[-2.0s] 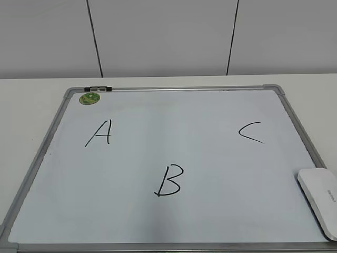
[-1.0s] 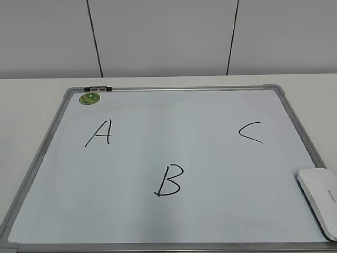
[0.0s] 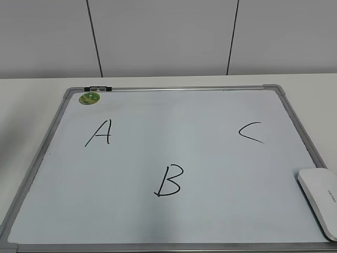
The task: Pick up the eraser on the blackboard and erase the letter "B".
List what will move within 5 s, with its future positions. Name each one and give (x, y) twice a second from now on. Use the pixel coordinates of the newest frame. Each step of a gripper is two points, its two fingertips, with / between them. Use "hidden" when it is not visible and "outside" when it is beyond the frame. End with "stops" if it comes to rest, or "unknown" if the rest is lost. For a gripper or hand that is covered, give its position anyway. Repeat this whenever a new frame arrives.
robot's left gripper: outside (4, 99)/(29, 98) (29, 127)/(51, 127) (46, 125)/(61, 125) (49, 135)/(61, 134) (52, 136)/(61, 135) (57, 135)/(58, 135) stops
robot's right gripper: outside outside outside outside outside outside outside outside outside (333, 216)/outside (317, 194)/outside

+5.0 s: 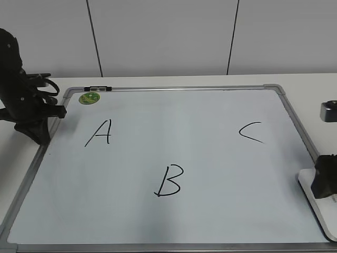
white whiteboard eraser: (326, 203) (326, 203) (326, 203) (326, 203) (304, 191) (256, 167) (215, 160) (198, 168) (186, 174) (179, 181) (199, 173)
robot's right gripper: (319, 195)/outside (309, 197)/outside (311, 202)/outside (312, 201)/outside (298, 179)/(325, 177) (240, 156)/(262, 149) (195, 159)/(216, 147) (182, 169)/(202, 157) (164, 181)/(184, 165) (149, 194)/(169, 176) (192, 172)/(212, 157)

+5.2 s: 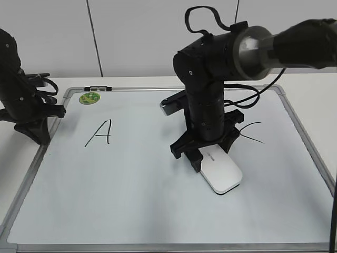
white whiteboard eraser: (213, 166) (218, 142) (265, 156) (310, 170) (314, 172) (314, 173) (314, 173) (313, 175) stops
robot's left gripper: (58, 136)/(59, 136) (58, 136)/(59, 136) (58, 136)/(59, 136) (58, 136)/(59, 136) (58, 136)/(59, 136) (58, 136)/(59, 136) (58, 136)/(59, 136) (58, 136)/(59, 136) (58, 136)/(59, 136) (50, 135)/(61, 135) (32, 119)/(55, 119)
robot's right gripper: (201, 168)/(222, 154) (201, 141)/(224, 130) (261, 152)/(286, 146) (292, 165)/(318, 164) (297, 168)/(324, 167) (300, 166)/(327, 163) (297, 170)/(323, 167) (297, 174)/(323, 172) (293, 175)/(326, 172) (297, 155)/(331, 153) (305, 137)/outside

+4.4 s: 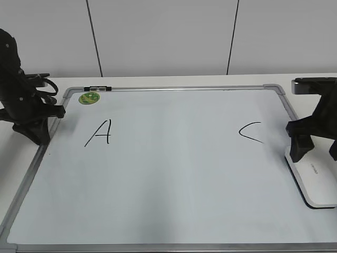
robot's left gripper: (56, 137)/(60, 136) (36, 121)/(59, 120) (26, 121)/(51, 121) outside/(19, 121) outside outside outside outside outside outside outside
robot's right gripper: (295, 160)/(329, 158) (301, 143)/(335, 140) (313, 144)/outside outside outside outside outside outside outside outside/(308, 104) outside

